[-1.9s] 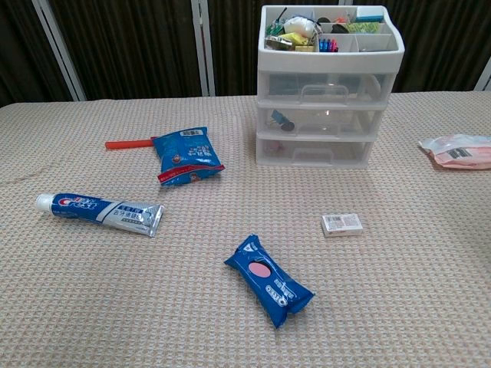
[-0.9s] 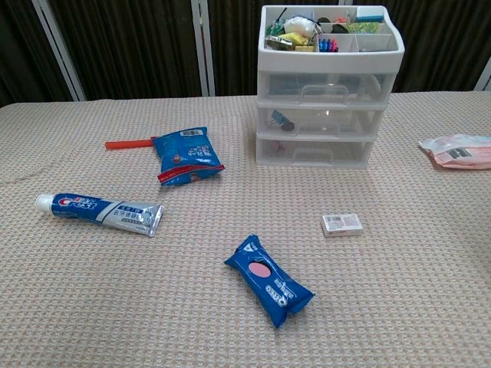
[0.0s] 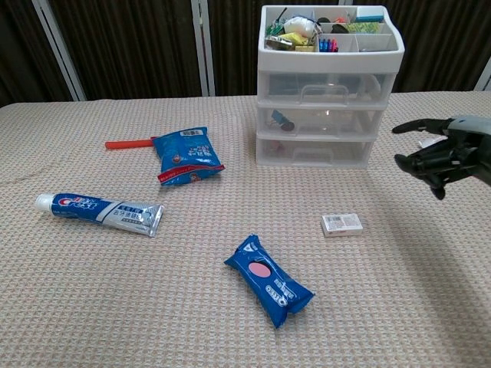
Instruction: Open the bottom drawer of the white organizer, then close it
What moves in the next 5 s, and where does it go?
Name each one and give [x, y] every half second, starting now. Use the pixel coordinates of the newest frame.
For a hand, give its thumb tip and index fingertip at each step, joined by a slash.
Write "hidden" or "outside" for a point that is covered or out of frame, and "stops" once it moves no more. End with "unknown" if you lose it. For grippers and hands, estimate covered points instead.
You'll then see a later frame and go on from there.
white plastic organizer: [325, 86] [325, 86] [325, 86] [325, 86] [325, 86] [325, 86] [325, 86] [325, 86] [325, 86] [315, 87] [313, 88]
clear plastic drawer: [318, 118] [318, 118] [318, 118] [318, 118] [318, 118] [318, 118] [318, 118] [318, 118] [318, 118] [308, 120] [306, 131]
right robot hand: [396, 157]/[393, 131] [323, 157]/[328, 142] [295, 147]/[307, 137] [290, 137]/[305, 134] [292, 132]/[307, 132] [294, 125]/[311, 127] [298, 120]/[315, 124] [304, 127]/[318, 129] [295, 123]/[311, 127] [283, 128]/[301, 130] [276, 147]/[295, 146]

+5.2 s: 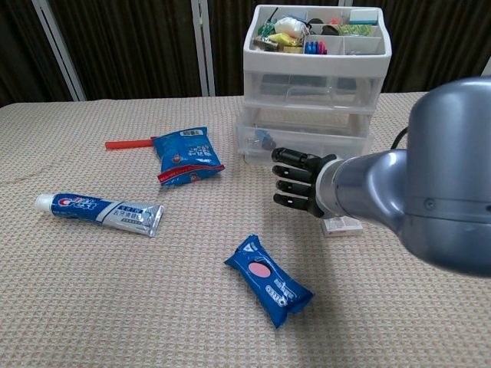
clear plastic drawer: [305, 135] [305, 135] [305, 135] [305, 135] [305, 136] [309, 143] [307, 149] stops
right robot hand: [273, 154]/[293, 153] [275, 163]/[292, 161] [327, 150]/[332, 124] [357, 147]/[355, 121] [360, 154]/[356, 141] [363, 161]/[359, 147] [357, 177]/[356, 128] [372, 197]/[363, 146] [377, 225]/[365, 190] [361, 232]/[350, 205] [353, 238]/[340, 209]

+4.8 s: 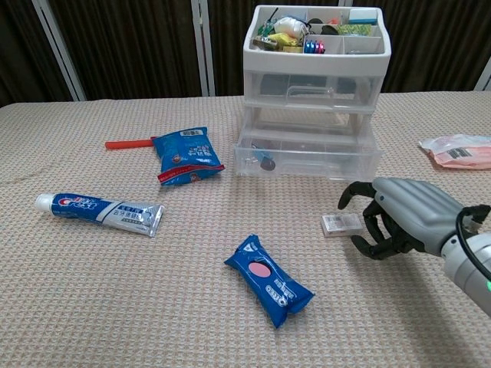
small white box: [341, 225] [341, 225] [343, 226] [343, 218] [345, 169] [347, 133] [344, 156] [344, 156] [344, 156] [344, 156] [348, 152]
right robot hand: [353, 238]/[340, 208] [354, 239]/[341, 210] [353, 240]/[343, 215] [351, 230]/[343, 208] [353, 182]/[345, 159] [354, 146]/[348, 123] [350, 144]/[342, 100] [356, 141]/[340, 104] [403, 226]/[338, 186] [382, 217]/[323, 192] [371, 207]/[317, 186]

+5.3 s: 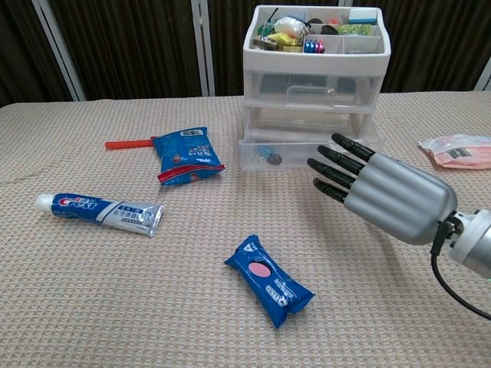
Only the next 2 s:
white plastic organizer: [313, 88] [313, 88] [316, 87] [322, 87] [323, 87]
clear plastic drawer: [310, 143] [308, 130] [310, 120] [316, 120] [317, 120]
small white box: [350, 149] [345, 138] [344, 129] [351, 129] [351, 128]
right robot hand: [365, 201]/[314, 181] [358, 186]/[312, 169] [370, 171]/[328, 150] [396, 174]/[351, 140] [436, 188]/[387, 117]

